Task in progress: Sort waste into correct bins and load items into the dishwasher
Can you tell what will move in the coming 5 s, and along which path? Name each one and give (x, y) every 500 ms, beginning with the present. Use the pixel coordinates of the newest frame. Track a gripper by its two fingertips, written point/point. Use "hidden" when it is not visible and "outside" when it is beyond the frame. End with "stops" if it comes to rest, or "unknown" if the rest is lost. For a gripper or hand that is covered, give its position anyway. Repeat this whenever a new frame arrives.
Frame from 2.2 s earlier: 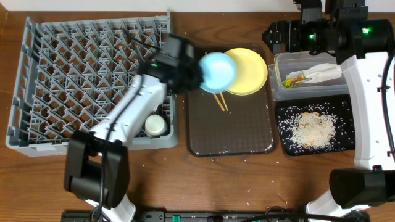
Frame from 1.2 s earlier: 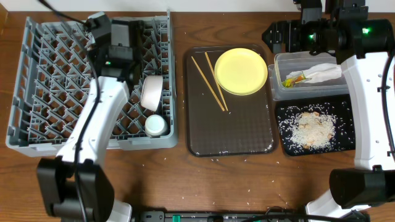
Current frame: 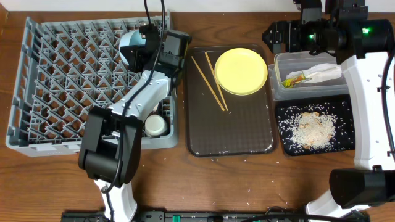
light blue bowl: (132, 48) (143, 47) (146, 47) (129, 43) (127, 46) (136, 47) (148, 48) (151, 53) (151, 57) (151, 62) (151, 63)
robot's left gripper: (122, 50)/(122, 50) (134, 51)/(135, 51) (135, 47)/(135, 47) (115, 46)/(116, 46) (117, 48)/(118, 48) (128, 49)/(129, 49) (136, 53)/(136, 53) (147, 53)/(157, 56) (152, 54)/(166, 59) (180, 56)/(198, 57) (221, 81)/(233, 77)

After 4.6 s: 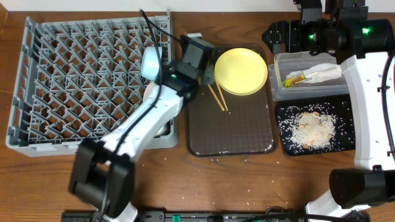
yellow plate: (241, 72) (241, 72) (241, 72) (245, 75) (249, 78) (251, 79) (241, 69) (216, 44) (188, 38) (156, 44) (124, 51)
robot's left gripper: (192, 65)/(209, 64) (223, 84)/(233, 80) (227, 93)/(236, 88) (225, 90)/(234, 85) (227, 90)/(228, 90) (227, 90)/(227, 89) (228, 77)/(229, 77) (197, 54)/(198, 53) (121, 35)/(122, 34) (80, 40)/(81, 39) (84, 48)/(85, 47)

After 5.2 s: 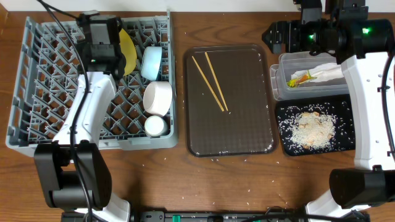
robot's left gripper: (82, 45)/(92, 43) (95, 45)/(115, 42) (74, 38)/(95, 32) (70, 60)/(78, 53) (83, 65)/(84, 65) (90, 55)/(91, 54) (97, 53)/(98, 52) (131, 43)/(132, 43) (204, 82)/(207, 82) (209, 78)/(220, 76) (209, 88)/(218, 87)

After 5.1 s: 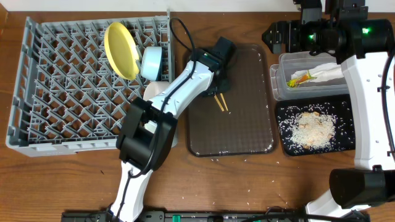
wooden chopstick: (208, 84) (208, 84) (206, 78) (198, 63) (140, 80) (136, 104) stops
robot's left gripper: (210, 88)/(218, 87) (210, 92)/(217, 91) (215, 95)/(216, 95) (199, 71)/(200, 71) (135, 88)/(136, 88) (125, 107)/(138, 108) (161, 64)/(173, 63) (213, 83)/(225, 83) (214, 89)/(224, 88) (217, 94)/(227, 93) (221, 96)/(222, 95)

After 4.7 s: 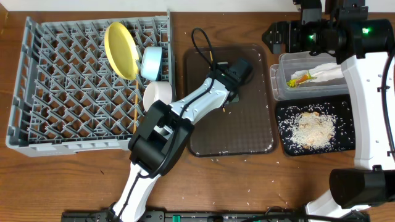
wooden chopstick: (217, 81) (213, 74) (211, 69) (128, 85) (132, 94) (137, 105) stops
robot's left gripper: (217, 94)/(225, 93) (220, 98)/(221, 98) (195, 75)/(196, 75) (134, 92)/(136, 92) (124, 106)/(136, 106) (125, 116)/(145, 116) (122, 115)/(150, 116) (107, 137)/(142, 138) (89, 120)/(126, 119) (86, 116)/(122, 116) (96, 123)/(128, 123)

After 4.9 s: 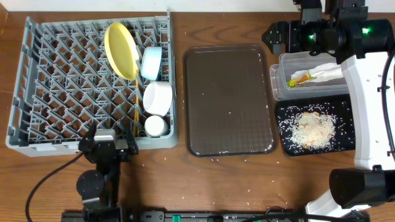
robot's left gripper: (96, 122)/(128, 122) (98, 126)/(130, 125) (98, 126)/(130, 125) (107, 125)/(138, 126) stops
robot's right gripper: (263, 37)/(294, 35) (263, 37)/(294, 35) (263, 37)/(294, 35) (263, 37)/(294, 35) (263, 37)/(294, 35) (270, 40)/(304, 36) (283, 64)/(320, 59) (285, 104)/(321, 100) (285, 122)/(320, 119) (281, 128)/(315, 124) (281, 128)/(315, 124)

